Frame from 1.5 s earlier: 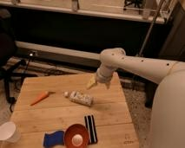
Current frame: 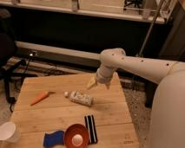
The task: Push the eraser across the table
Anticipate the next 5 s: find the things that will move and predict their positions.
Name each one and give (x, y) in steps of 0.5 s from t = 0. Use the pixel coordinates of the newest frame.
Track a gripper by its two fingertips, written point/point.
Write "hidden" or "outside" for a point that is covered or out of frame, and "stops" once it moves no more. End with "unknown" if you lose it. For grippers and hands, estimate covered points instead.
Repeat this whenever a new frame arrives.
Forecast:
black and white striped eraser: (91, 130) (91, 130) (91, 130) (91, 130) (91, 130) (91, 130) (91, 130) (91, 130) (89, 124) (87, 118) (83, 113)
robot's right gripper: (87, 89)/(105, 87) (87, 89)/(105, 87) (87, 89)/(104, 87) (89, 103)/(107, 98) (95, 124)/(111, 120) (99, 133)/(103, 132) (97, 144)/(98, 144) (96, 146)/(97, 146) (95, 139)/(96, 139) (95, 126)/(96, 126) (87, 125)/(88, 124)

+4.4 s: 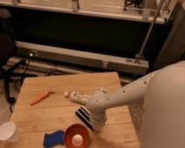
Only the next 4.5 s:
black and white striped eraser: (88, 119) (84, 114) (80, 109) (79, 109) (78, 109) (77, 108) (70, 109) (61, 111) (47, 116) (31, 123)
white patterned bottle: (79, 98) (79, 96) (79, 94) (79, 94) (79, 94) (79, 94) (79, 94) (79, 94) (79, 94) hidden
robot's right gripper: (96, 128)/(97, 127) (87, 125)/(89, 125) (91, 116)/(92, 116) (91, 110)/(92, 110) (88, 112)/(89, 112) (83, 109)/(84, 109) (77, 107)/(78, 107) (67, 109)/(68, 108) (54, 113)/(55, 112) (38, 122)/(39, 121)

